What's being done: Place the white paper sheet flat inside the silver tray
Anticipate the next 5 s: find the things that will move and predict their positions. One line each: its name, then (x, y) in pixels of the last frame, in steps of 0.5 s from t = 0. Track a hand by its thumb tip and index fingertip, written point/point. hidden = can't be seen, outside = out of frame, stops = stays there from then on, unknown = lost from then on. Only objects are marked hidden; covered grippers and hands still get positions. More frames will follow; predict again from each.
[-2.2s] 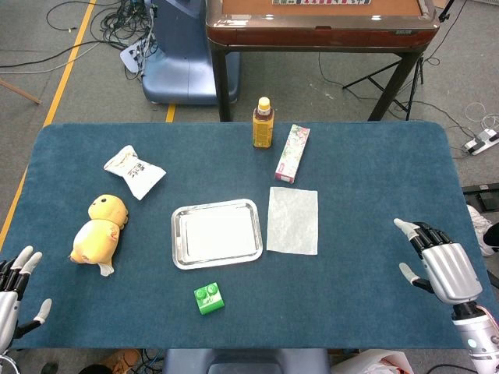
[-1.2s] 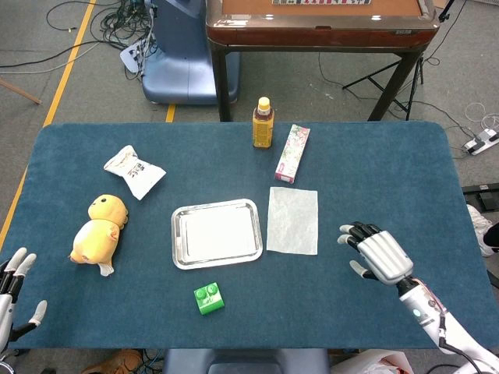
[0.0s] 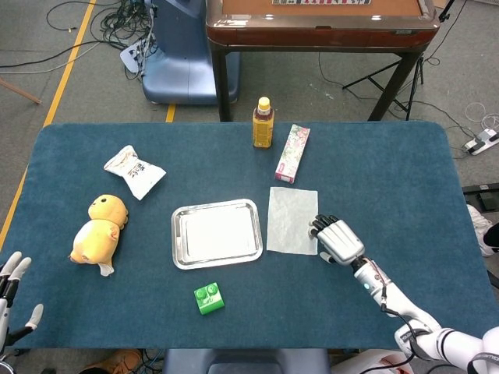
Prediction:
white paper sheet: (292, 221) (292, 220) (291, 219) (284, 218) (269, 215) (239, 225) (224, 238) (221, 238) (212, 244) (215, 245) (221, 241)
left robot hand: (41, 305)/(29, 259) (39, 306)/(27, 260) (37, 307)/(24, 260) stops
right robot hand: (321, 254)/(310, 236) (318, 252)/(306, 234) (313, 249)/(301, 233) (302, 239)/(296, 230) (287, 227)/(283, 220) (264, 230)/(259, 223) (250, 238)/(244, 231) (246, 240)/(238, 234) (235, 249)/(227, 243) (240, 247)/(231, 240) (248, 242)/(236, 233)

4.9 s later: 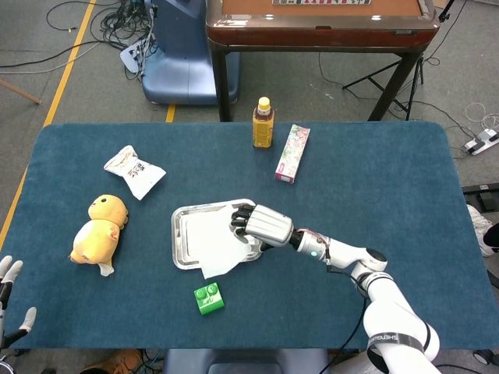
white paper sheet: (220, 241) (225, 242) (226, 242) (226, 242) (226, 242) (226, 242) (226, 242) (221, 244) (213, 249) stops
left robot hand: (34, 309)/(21, 262) (35, 308)/(23, 261) (37, 307)/(25, 261) (36, 307)/(24, 261) (35, 309)/(24, 263) (35, 310)/(23, 263) (33, 312)/(21, 265) (29, 313)/(15, 267) (25, 315)/(10, 269) (26, 315)/(12, 269) (32, 312)/(20, 266)
right robot hand: (246, 241)/(236, 235) (259, 237)/(234, 216) (262, 220)/(237, 202) (262, 215)/(244, 203) (261, 219)/(245, 206) (259, 221)/(243, 206) (252, 221)/(239, 208) (241, 224)/(227, 211) (230, 230)/(213, 216) (230, 241)/(209, 227) (236, 266)/(214, 256)

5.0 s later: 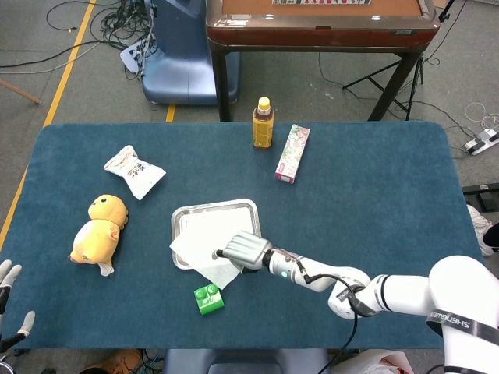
white paper sheet: (213, 249) (213, 249) (214, 247) (217, 238) (222, 235) (223, 231) (224, 228) (224, 228) (223, 228) (219, 231) (217, 235)
left robot hand: (32, 312)/(20, 266) (28, 315)/(14, 269) (26, 316)/(12, 270) (26, 316)/(12, 270) (28, 315)/(15, 269) (30, 315)/(17, 269) (29, 315)/(17, 268) (28, 315)/(14, 269) (26, 317)/(12, 271) (25, 317)/(10, 271) (22, 318)/(7, 272)
right robot hand: (236, 266)/(214, 256) (224, 286)/(201, 278) (230, 284)/(208, 276) (240, 276)/(221, 269) (251, 268)/(234, 260) (258, 263)/(240, 254) (258, 258)/(240, 248) (256, 247)/(236, 236) (261, 229)/(245, 216) (257, 231)/(241, 217) (253, 232)/(236, 219)

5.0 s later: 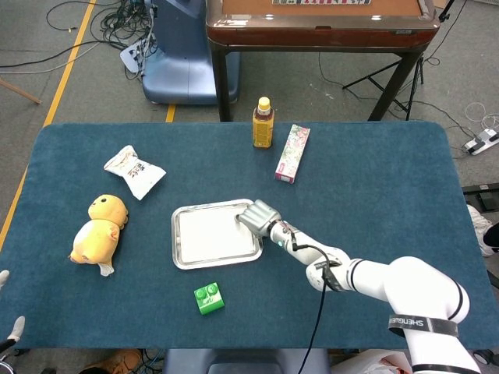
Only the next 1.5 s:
left robot hand: (22, 318)/(7, 272) (21, 317)/(5, 272) (26, 310)/(12, 264) (39, 301)/(27, 255)
right robot hand: (253, 232)/(236, 219) (252, 231)/(234, 217) (281, 210)/(263, 193) (356, 221)/(342, 194)

